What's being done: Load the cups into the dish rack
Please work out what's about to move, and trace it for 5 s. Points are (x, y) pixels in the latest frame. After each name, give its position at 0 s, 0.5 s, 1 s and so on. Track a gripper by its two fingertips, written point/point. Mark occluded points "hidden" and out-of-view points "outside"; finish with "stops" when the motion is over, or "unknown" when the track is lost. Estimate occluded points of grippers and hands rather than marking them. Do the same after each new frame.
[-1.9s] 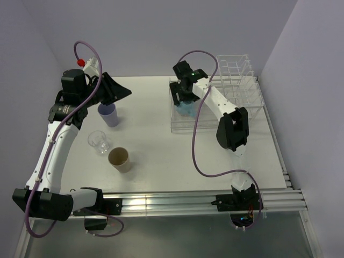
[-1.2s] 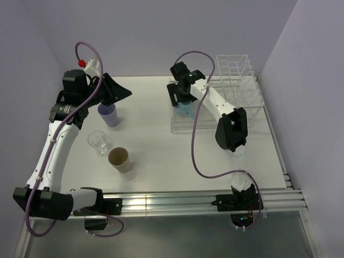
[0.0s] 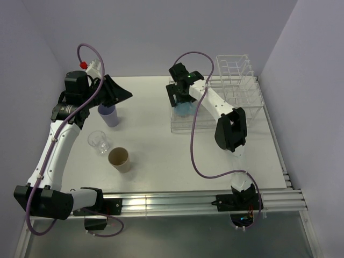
purple cup: (109, 114) (109, 114) (109, 114) (109, 114) (118, 96) (144, 88) (159, 93) (163, 95) (165, 95) (165, 96) (180, 94)
robot's left gripper: (127, 96)/(131, 94) (114, 97)/(120, 94) (96, 109)/(103, 104) (97, 117)/(103, 114) (109, 110)/(109, 110) (137, 82)/(137, 81) (152, 91)/(152, 91) (158, 93)/(158, 93) (160, 93)/(160, 93) (161, 93)/(161, 92) (130, 81)/(133, 77)
robot's right gripper: (176, 106)/(192, 102) (179, 97)/(197, 93) (185, 92)/(204, 90) (184, 95)/(203, 93) (185, 98)/(203, 96) (179, 94)/(194, 91) (174, 98)/(179, 91) (171, 100)/(173, 94) (169, 102)/(172, 97) (168, 102)/(172, 98) (190, 87)/(199, 86)

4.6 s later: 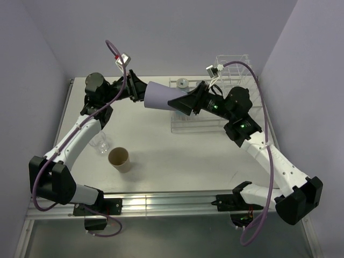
purple cup: (165, 97) (186, 93) (206, 90) (206, 91) (204, 96) (204, 99) (203, 101) (205, 101) (207, 101) stops
robot's left gripper: (160, 92)/(160, 91) (126, 81)/(130, 76) (121, 92)/(127, 87) (120, 93)/(127, 88) (120, 94)/(127, 90) (121, 96)/(128, 91) (122, 98)/(128, 93) (122, 98)/(128, 93) (122, 98)/(129, 93) (103, 112)/(112, 107) (88, 137)/(95, 130)
robot's right gripper: (169, 101)/(174, 98) (195, 80)/(207, 82) (202, 92)/(217, 94) (200, 93)/(214, 93) (199, 98)/(213, 98) (197, 102)/(211, 101) (197, 102)/(211, 102) (195, 104)/(213, 103) (195, 101)/(213, 100) (181, 93)/(202, 91) (173, 105)/(194, 101)

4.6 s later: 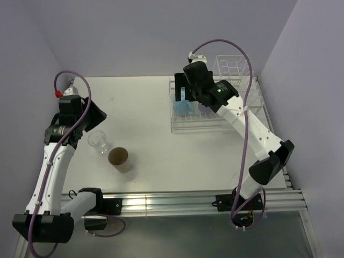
clear glass: (99, 142) (99, 142) (99, 141) (101, 125) (125, 97) (164, 95) (168, 100) (171, 104) (172, 103) (173, 103) (174, 105)
robot's left gripper: (96, 121)/(105, 114) (86, 142)/(92, 135) (87, 151)/(92, 145) (96, 145)/(96, 144) (122, 92)/(122, 92) (162, 95)/(162, 95) (170, 101)/(170, 101) (171, 103)/(171, 103) (172, 103)/(172, 103) (174, 104)/(174, 104) (176, 105)/(176, 104)
robot's right gripper: (179, 94)/(200, 92) (175, 108)/(196, 104) (175, 108)/(195, 105) (175, 110)/(195, 107) (174, 102)/(194, 98) (169, 105)/(183, 100) (171, 107)/(179, 100) (174, 107)/(180, 100) (174, 106)/(180, 99) (174, 107)/(180, 100) (174, 108)/(181, 102)

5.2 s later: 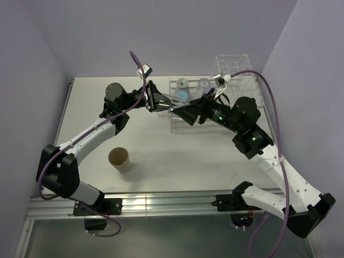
purple cup: (208, 100) (208, 100) (208, 100) (208, 100) hidden hidden (214, 99) (216, 99) stops
clear glass: (174, 106) (182, 101) (195, 93) (202, 103) (204, 108) (203, 111) (203, 108) (202, 106) stops
robot's left gripper: (178, 105)/(177, 104) (170, 99)/(170, 97) (145, 91)/(146, 88) (141, 96)/(143, 93) (140, 97)/(142, 94) (140, 97)/(142, 95) (140, 98)/(142, 95) (140, 98)/(143, 95) (141, 98)/(143, 95) (140, 99)/(143, 96) (135, 103)/(139, 100)
robot's right gripper: (174, 109)/(182, 104) (181, 104)/(192, 101) (190, 89)/(206, 90) (197, 105)/(212, 105) (200, 106)/(215, 106) (199, 109)/(214, 108) (198, 107)/(213, 106) (198, 104)/(213, 104) (198, 101)/(212, 101) (196, 100)/(213, 101) (196, 94)/(214, 96)

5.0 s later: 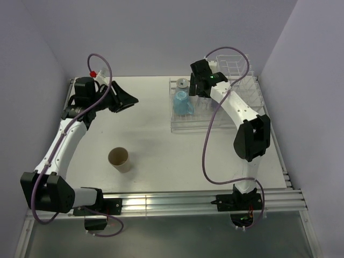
beige cup: (119, 160) (119, 160) (119, 160) (119, 159) (126, 150) (151, 118) (164, 104) (163, 104) (164, 103) (171, 103) (181, 98)
robot's left gripper: (133, 103)/(137, 100) (97, 125)/(106, 117) (99, 156)/(107, 148) (105, 166)/(110, 160) (117, 156)/(117, 156) (146, 112)/(146, 112) (155, 105)/(155, 105) (157, 104)/(157, 104) (160, 105)/(159, 104) (158, 99)/(158, 98) (136, 85)/(136, 82)
robot's right gripper: (196, 94)/(214, 96) (189, 94)/(209, 95) (186, 95)/(206, 96) (185, 98)/(206, 99) (183, 99)/(204, 100) (182, 96)/(199, 94) (172, 104)/(182, 98) (169, 112)/(173, 105) (171, 110)/(175, 104) (175, 111)/(181, 106) (184, 105)/(194, 102)

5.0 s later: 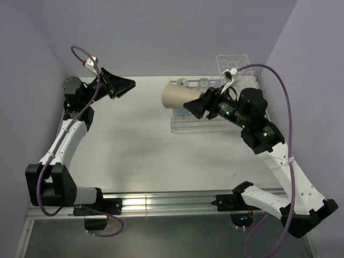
beige cup: (182, 97) (201, 90) (206, 98) (207, 102) (208, 105) (206, 106) (203, 103) (205, 99) (208, 99) (212, 101) (212, 103)
robot's left gripper: (134, 84)/(135, 81) (128, 90)/(130, 87) (128, 93)/(130, 90) (128, 95)/(130, 91) (129, 95)/(130, 92) (129, 96)/(131, 93) (129, 98)/(131, 95) (130, 99)/(132, 96) (130, 100)/(132, 97) stops
robot's right gripper: (185, 103)/(195, 101) (197, 92)/(213, 92) (201, 101)/(216, 101) (202, 105)/(217, 105) (203, 109)/(218, 108) (200, 110)/(215, 109) (197, 112)/(212, 110) (199, 109)/(213, 107) (204, 107)/(219, 106) (207, 108)/(222, 107) (206, 112)/(221, 110)

